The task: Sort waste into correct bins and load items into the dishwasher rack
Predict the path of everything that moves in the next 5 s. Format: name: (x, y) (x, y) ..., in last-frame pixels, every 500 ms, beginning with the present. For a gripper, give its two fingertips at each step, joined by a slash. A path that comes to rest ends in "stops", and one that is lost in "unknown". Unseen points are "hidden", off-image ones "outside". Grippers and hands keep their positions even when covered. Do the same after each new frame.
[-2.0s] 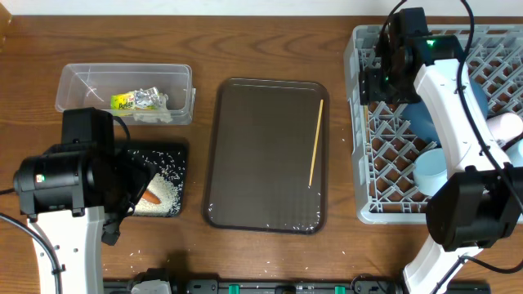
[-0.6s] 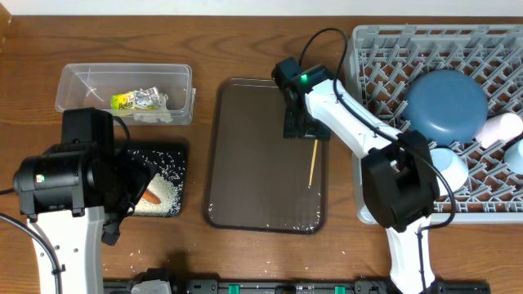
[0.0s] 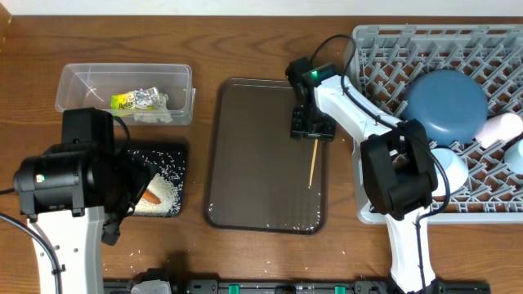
wooden chopstick: (315, 143) (311, 140) (306, 124) (360, 87) (368, 100) (370, 107) stops
robot's right gripper: (300, 137)/(321, 140) (305, 141)/(313, 141) (306, 121)/(306, 121) (375, 69)/(375, 69) (365, 86)/(387, 85) (359, 108)/(399, 113) (346, 155)/(393, 154) (346, 189)/(396, 188) (348, 190)/(397, 189) (325, 181)/(365, 171) (347, 187)/(386, 169)

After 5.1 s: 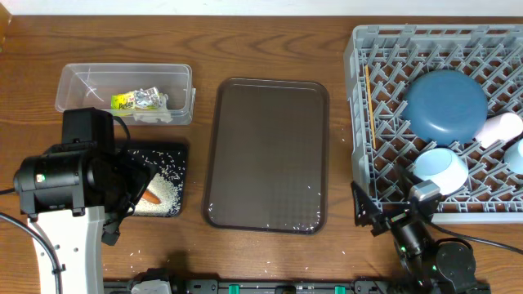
robot's left gripper: (115, 225)/(142, 180) (115, 225)/(142, 180) (115, 225)/(142, 180) (115, 225)/(142, 180) (115, 225)/(142, 180) (115, 225)/(142, 180) (108, 235)/(134, 187) (128, 199)/(155, 172) (157, 178)/(186, 165) (158, 168)/(193, 166) (136, 170)/(178, 165)
robot's right gripper: (354, 180)/(394, 165) (372, 166)/(413, 157) (381, 167)/(423, 165) (382, 168)/(428, 164) (386, 167)/(432, 164) stops

